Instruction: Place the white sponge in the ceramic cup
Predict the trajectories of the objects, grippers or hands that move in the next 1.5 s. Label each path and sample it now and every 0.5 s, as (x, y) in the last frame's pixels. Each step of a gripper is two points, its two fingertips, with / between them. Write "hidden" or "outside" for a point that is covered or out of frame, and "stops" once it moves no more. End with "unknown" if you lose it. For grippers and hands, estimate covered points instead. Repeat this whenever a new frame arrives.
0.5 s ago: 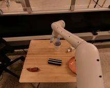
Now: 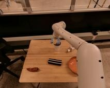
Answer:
robot's right gripper: (55, 41)/(55, 41) (55, 43)/(55, 39) (55, 45)/(55, 36) (55, 45)/(55, 36)

